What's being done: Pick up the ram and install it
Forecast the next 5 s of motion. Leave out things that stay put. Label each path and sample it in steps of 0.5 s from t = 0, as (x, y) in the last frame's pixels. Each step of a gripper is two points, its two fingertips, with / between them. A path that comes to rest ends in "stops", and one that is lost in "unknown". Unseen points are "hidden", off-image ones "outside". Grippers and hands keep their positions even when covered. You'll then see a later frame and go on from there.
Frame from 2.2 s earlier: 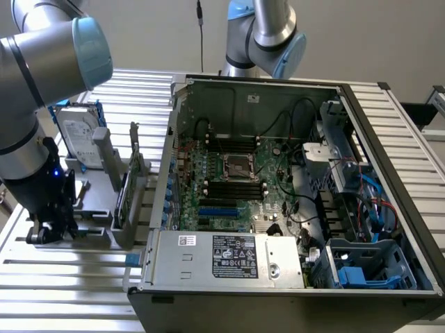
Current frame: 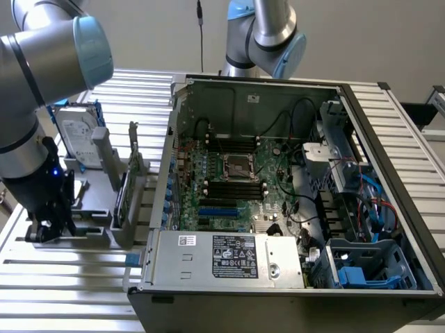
green RAM stick: (71, 232) (70, 229) (68, 226) (67, 223) (65, 221) (59, 213) (59, 204) (60, 194) (63, 184) (66, 172) (69, 161)
black robot gripper: (74, 234)/(74, 230) (72, 232)/(73, 228) (70, 229)/(71, 225) (68, 226)/(70, 222) (67, 223)/(68, 219) (62, 215)/(63, 211) (61, 206)/(63, 202) (63, 196)/(64, 192) (66, 186)/(67, 182) (70, 174)/(71, 170) (74, 163)/(76, 159)

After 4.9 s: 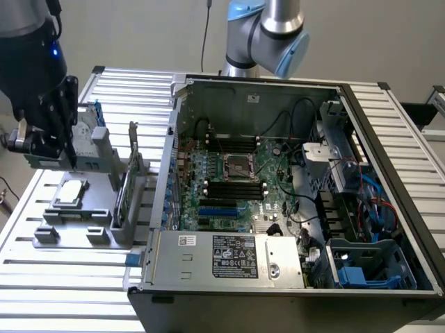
green RAM stick: (68, 163) (75, 151) (83, 139) (95, 133) (110, 130) (125, 129) (140, 128) (155, 127) (167, 123) (178, 120) (190, 117)
black robot gripper: (73, 165)/(74, 161) (80, 153)/(82, 149) (89, 142)/(90, 137) (102, 136)/(103, 131) (115, 132)/(116, 128) (129, 131)/(130, 127) (143, 131)/(144, 127) (157, 130)/(158, 126) (168, 126)/(169, 122) (179, 123)/(180, 119) (190, 119)/(191, 115)

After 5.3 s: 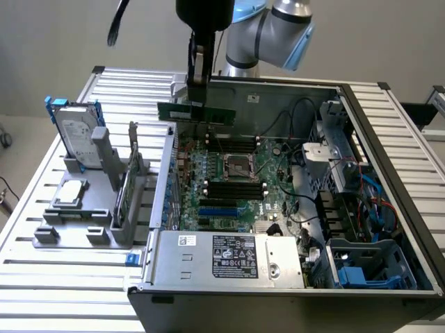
green RAM stick: (197, 114) (207, 115) (218, 116) (228, 117) (232, 120) (237, 123) (241, 126) (242, 130) (241, 134) stops
black robot gripper: (197, 117)/(197, 113) (208, 118)/(209, 114) (220, 118)/(220, 114) (230, 119)/(230, 115) (234, 122)/(234, 118) (238, 125)/(238, 121) (242, 128)/(242, 123) (244, 131)/(244, 127) (243, 135)/(243, 131) (242, 138)/(242, 133) (242, 139)/(242, 135)

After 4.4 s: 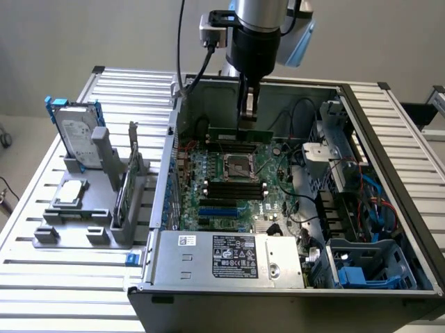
green RAM stick: (241, 136) (241, 137) (241, 137) (241, 137) (241, 137) (240, 140) (240, 143) (240, 147) (239, 152) (239, 157) (239, 162)
black robot gripper: (242, 137)/(242, 133) (242, 139)/(242, 135) (242, 139)/(242, 135) (242, 139)/(242, 135) (242, 139)/(242, 135) (241, 142)/(241, 137) (241, 144)/(241, 140) (240, 149)/(240, 145) (240, 154)/(240, 149) (240, 158)/(240, 154) (239, 163)/(239, 159)

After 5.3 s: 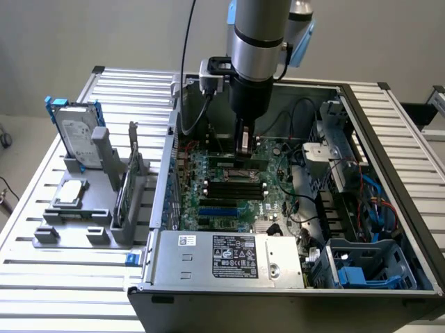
green RAM stick: (238, 164) (238, 168) (238, 172) (237, 176) (237, 178) (236, 180) (236, 182) (236, 184) stops
black robot gripper: (239, 166)/(239, 162) (239, 170)/(239, 166) (238, 173)/(238, 169) (237, 177)/(237, 173) (237, 179)/(237, 175) (237, 181)/(237, 177) (237, 184)/(237, 179) (236, 185)/(236, 181) stops

